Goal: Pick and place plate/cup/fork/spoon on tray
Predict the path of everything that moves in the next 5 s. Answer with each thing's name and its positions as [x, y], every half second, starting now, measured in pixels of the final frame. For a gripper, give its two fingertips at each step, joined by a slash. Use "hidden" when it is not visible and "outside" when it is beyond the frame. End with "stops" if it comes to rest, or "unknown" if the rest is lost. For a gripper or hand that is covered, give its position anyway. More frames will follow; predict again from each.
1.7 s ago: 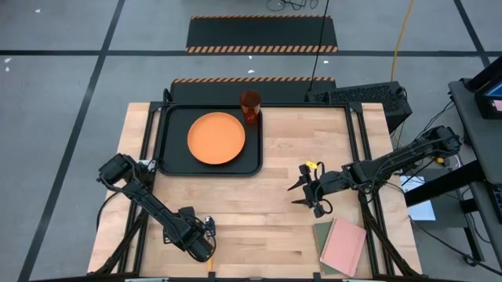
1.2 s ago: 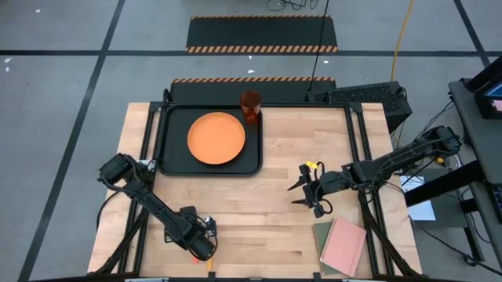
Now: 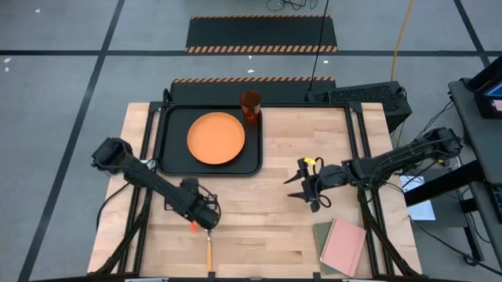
fork with orange handle: [194, 208] [190, 184] [185, 161] [181, 137] [183, 139] [184, 140] stops
robot's left gripper: [193, 199]/[194, 199] [186, 163]/[187, 163] [179, 134]/[180, 134] [181, 132]/[182, 132] [182, 137]/[183, 137] [185, 138]/[186, 138] [185, 138]/[186, 138] [188, 136]/[189, 136] stops
robot's right gripper: [287, 194]/[284, 183] [283, 180]/[281, 169] [279, 160]/[279, 149] [281, 151]/[281, 140] stops

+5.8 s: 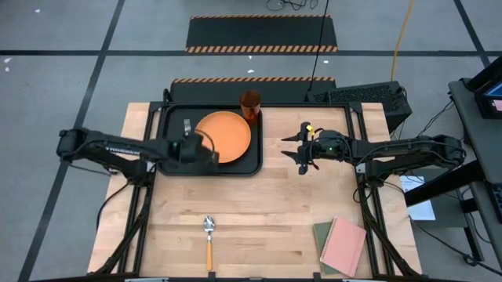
spoon with yellow-orange handle: [209, 243] [209, 243] [209, 243] hidden hidden hidden hidden hidden hidden [209, 228] hidden
robot's left gripper: [208, 150]/[212, 151] [217, 185]/[221, 186] [222, 212]/[227, 214] [209, 243]/[215, 244] [207, 240]/[213, 240] [205, 236]/[215, 237] [206, 237]/[215, 237] [209, 237]/[211, 237] [210, 235]/[211, 235] [211, 222]/[213, 222] [204, 192]/[205, 192]
robot's right gripper: [280, 151]/[281, 140] [281, 152]/[282, 141] [282, 154]/[282, 143] [282, 160]/[282, 149] [282, 166]/[281, 155] [282, 166]/[281, 155] [282, 166]/[282, 155] [283, 167]/[282, 156] [283, 167]/[282, 156] [283, 166]/[282, 155] [280, 161]/[280, 150]

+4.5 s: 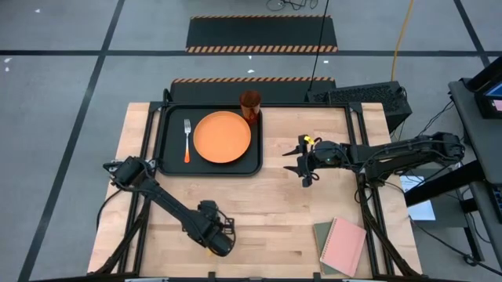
spoon with yellow-orange handle: [209, 228] hidden hidden hidden [177, 141] stops
robot's left gripper: [211, 222]/[213, 222] [204, 192]/[205, 192] [197, 155]/[199, 156] [182, 134]/[183, 135] [178, 134]/[179, 134] [178, 139]/[180, 139] [177, 137]/[178, 137] [176, 136]/[178, 136] [176, 136]/[179, 137] [179, 137]/[181, 137] [183, 142]/[186, 142]
robot's right gripper: [283, 166]/[282, 155] [280, 161]/[280, 150] [279, 155]/[280, 143] [280, 153]/[280, 142] stops

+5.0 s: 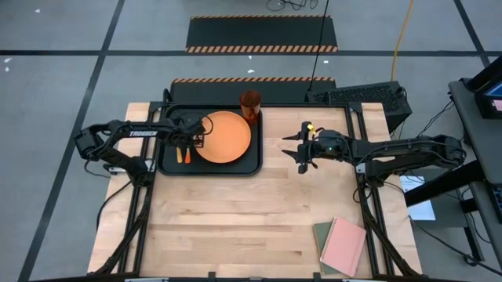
robot's left gripper: [183, 142]/[186, 142] [180, 147]/[183, 147] [180, 148]/[182, 149] [184, 145]/[187, 146] [215, 136]/[215, 137] [223, 154]/[223, 154] [222, 159]/[222, 159] [221, 162]/[221, 162] [216, 156]/[216, 156] [213, 155]/[213, 155] [212, 157]/[212, 157]
robot's right gripper: [281, 149]/[282, 139] [281, 149]/[282, 139] [281, 149]/[282, 139] [281, 149]/[282, 139] [290, 148]/[291, 141] [297, 154]/[297, 153] [300, 161]/[300, 161] [306, 170]/[306, 170] [309, 171]/[309, 171] [314, 169]/[314, 169] [315, 174]/[315, 174]

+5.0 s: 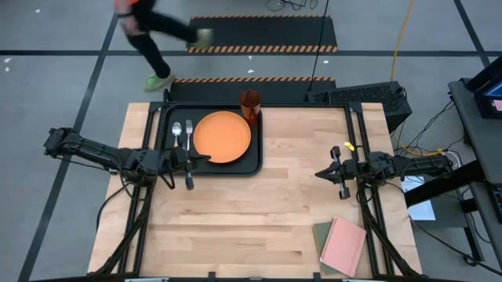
robot's left gripper: [212, 157]/[212, 157] [208, 160]/[208, 161] [203, 163]/[203, 163] [200, 171]/[200, 171] [200, 179]/[200, 179] [201, 178]/[201, 179] [202, 172]/[202, 172] [203, 165]/[203, 165] [198, 161]/[198, 161] stops

